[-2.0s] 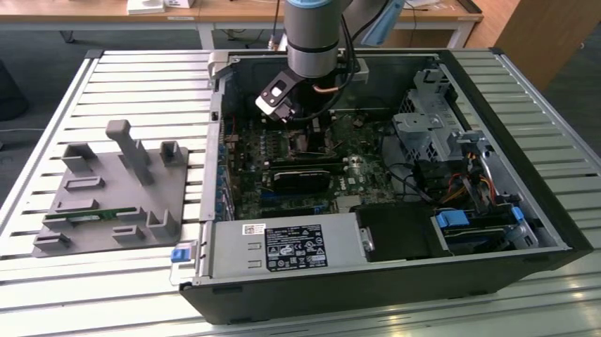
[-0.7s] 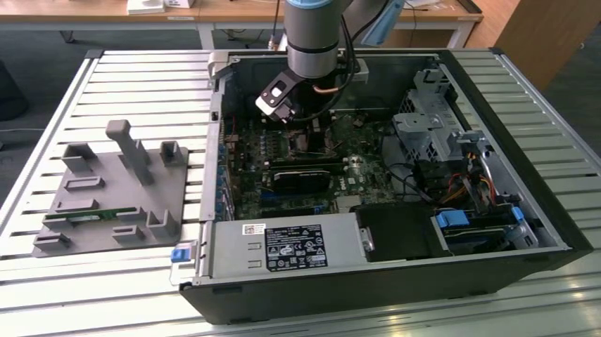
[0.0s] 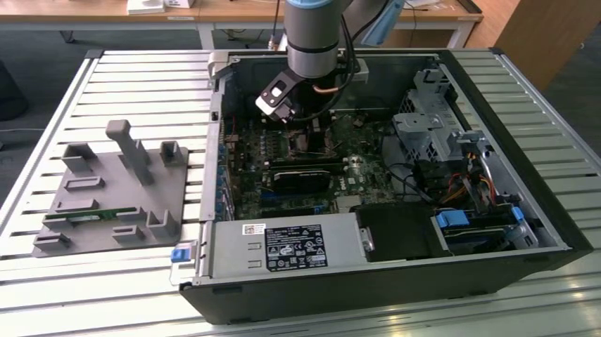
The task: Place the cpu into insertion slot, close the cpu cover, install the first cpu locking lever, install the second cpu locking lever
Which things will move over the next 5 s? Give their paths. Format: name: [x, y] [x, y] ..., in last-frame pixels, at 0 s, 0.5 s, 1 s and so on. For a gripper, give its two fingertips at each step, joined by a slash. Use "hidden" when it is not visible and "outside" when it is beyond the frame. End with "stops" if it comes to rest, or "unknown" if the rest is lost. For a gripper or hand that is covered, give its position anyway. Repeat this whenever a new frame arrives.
gripper: [312, 159]/[308, 141] [312, 158]/[308, 140] [312, 157]/[308, 139] [312, 156]/[309, 137] [312, 154]/[309, 139] [311, 150]/[310, 143] [311, 146]/[310, 146] stops

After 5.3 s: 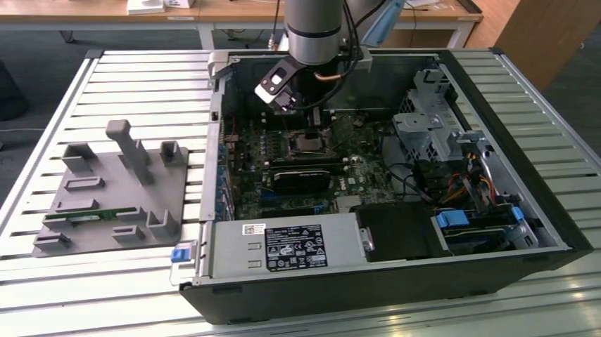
gripper: [311, 143]/[311, 143] [311, 143]/[311, 142] [311, 142]/[311, 142] [311, 141]/[311, 141] [311, 141]/[311, 141] [312, 140]/[312, 140] [313, 139]/[313, 139] [313, 135]/[313, 135] [314, 130]/[314, 130] stops

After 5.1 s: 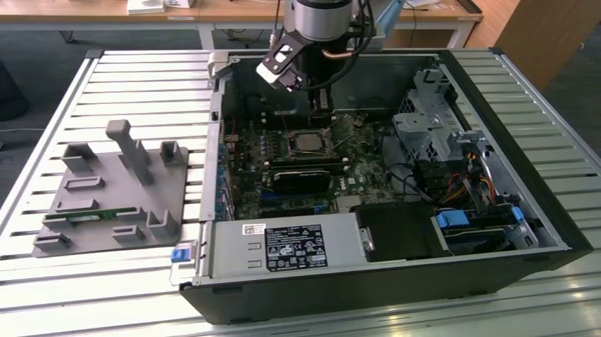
gripper: [316, 130]/[316, 130] [318, 129]/[318, 129] [318, 127]/[318, 127] [318, 127]/[318, 127] [318, 127]/[318, 127] [318, 126]/[318, 126] [318, 126]/[318, 125] [322, 126]/[321, 125] [324, 125]/[324, 125] [324, 123]/[324, 122] [327, 122]/[327, 122]

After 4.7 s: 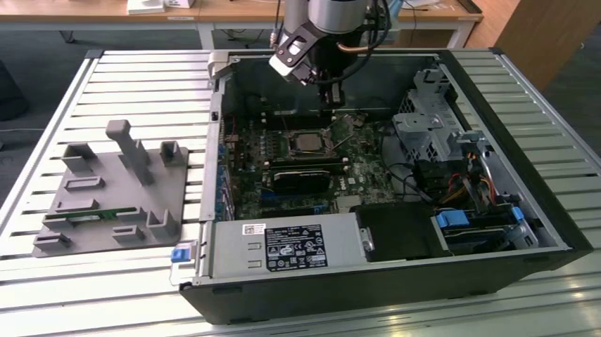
gripper: [325, 122]/[325, 122] [329, 122]/[329, 122] [333, 122]/[333, 122] [335, 122]/[335, 121] [338, 122]/[338, 121] [340, 122]/[340, 121] [340, 122]/[340, 122] [342, 123]/[342, 122] [344, 123]/[344, 123] stops

